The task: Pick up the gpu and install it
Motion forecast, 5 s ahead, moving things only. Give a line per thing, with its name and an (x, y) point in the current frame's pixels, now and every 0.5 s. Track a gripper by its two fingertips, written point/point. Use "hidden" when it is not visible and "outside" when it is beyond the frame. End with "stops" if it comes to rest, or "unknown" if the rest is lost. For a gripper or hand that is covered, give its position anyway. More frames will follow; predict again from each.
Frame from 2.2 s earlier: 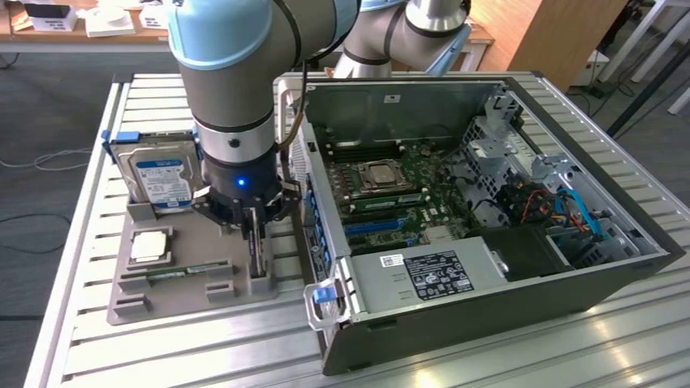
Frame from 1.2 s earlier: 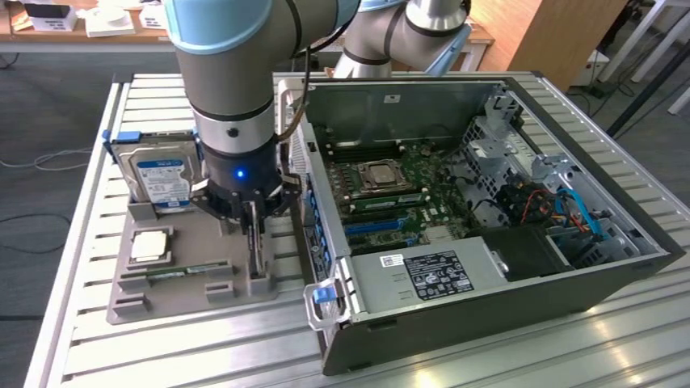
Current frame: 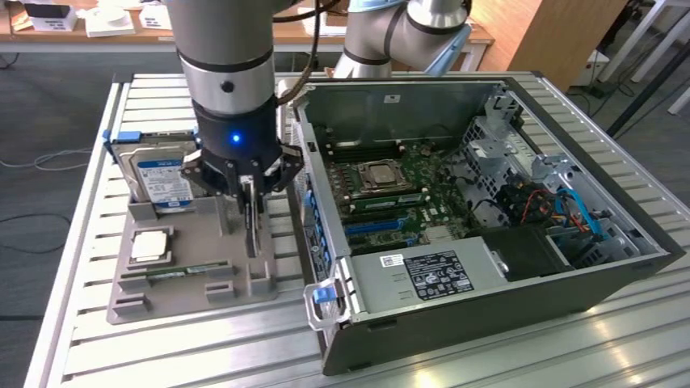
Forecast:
graphics card: (250, 216) (249, 204) (247, 192) (246, 178) (245, 164) (244, 150) (242, 134) (241, 122) (243, 116) (247, 114) (251, 113)
gripper: (259, 209)/(245, 210) (258, 197)/(243, 198) (257, 185)/(242, 186) (256, 172)/(240, 173) (255, 158)/(238, 159) (254, 143)/(237, 144) (252, 128)/(235, 128) (252, 117)/(233, 117) (251, 106)/(232, 106) stops

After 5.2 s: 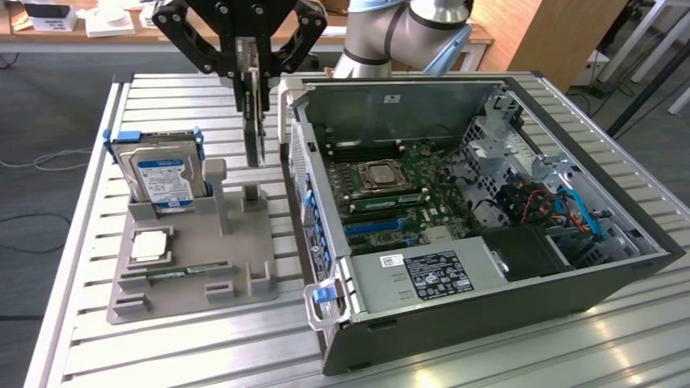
graphics card: (252, 112) (271, 111) (293, 109) (315, 108) (336, 107) (356, 105) (377, 104) (398, 103) (417, 101) (433, 100) (441, 100)
gripper: (261, 105)/(242, 106) (278, 105)/(260, 105) (297, 104)/(279, 104) (318, 103)/(301, 103) (339, 101)/(322, 101) (359, 100)/(343, 100) (380, 98)/(364, 98) (398, 97)/(383, 97) (416, 95)/(402, 96) (433, 94)/(419, 94) (445, 93)/(431, 93)

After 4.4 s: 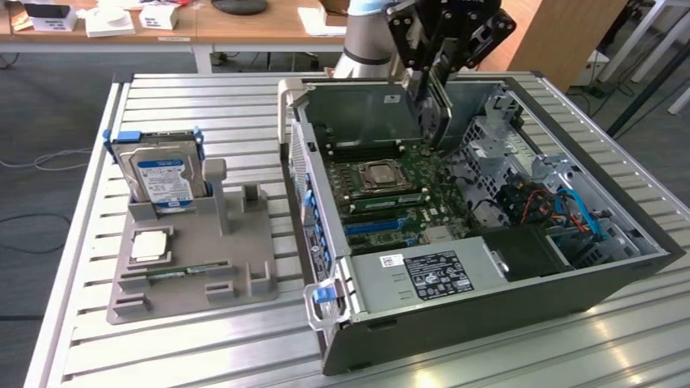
graphics card: (431, 100) (439, 100) (444, 100) stops
gripper: (430, 94)/(416, 94) (445, 93)/(431, 93) (445, 93)/(431, 93) (447, 93)/(433, 93) (448, 93)/(434, 93) (454, 93)/(440, 92) stops

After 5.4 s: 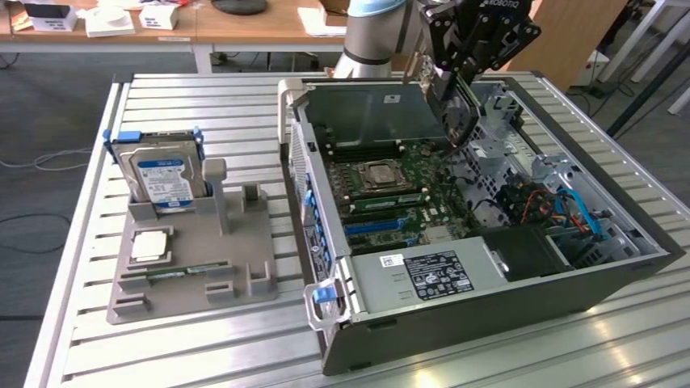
graphics card: (448, 100) (448, 100) (448, 99) (447, 99) (445, 97) (444, 95) (441, 94) (439, 94) stops

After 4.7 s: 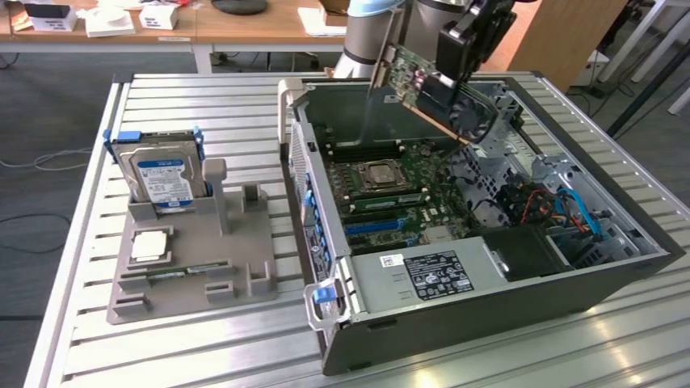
graphics card: (436, 94) (434, 94) (432, 95) (431, 96) (430, 97) (430, 99) (429, 100) (429, 102) stops

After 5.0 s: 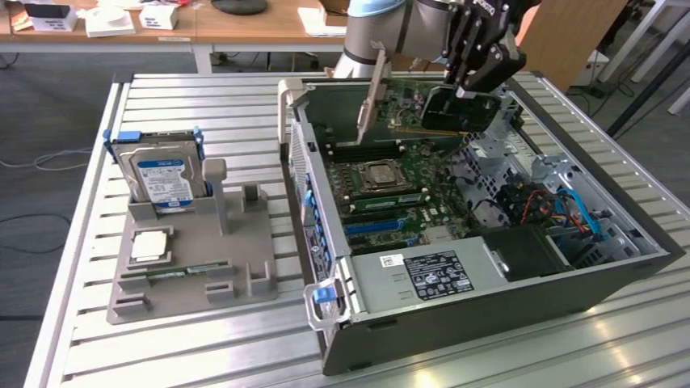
graphics card: (430, 107) (429, 105) (429, 103) (428, 101) (427, 103) (427, 104) (426, 107) (423, 113) (420, 118) (418, 123) (416, 127)
gripper: (445, 102)/(450, 110) (444, 101)/(449, 110) (443, 98)/(448, 107) (443, 96)/(448, 105) (442, 99)/(446, 108) (441, 100)/(446, 109) (440, 102)/(445, 111) (437, 108)/(441, 118) (435, 114)/(439, 123) (433, 119)/(437, 128) (431, 124)/(435, 133)

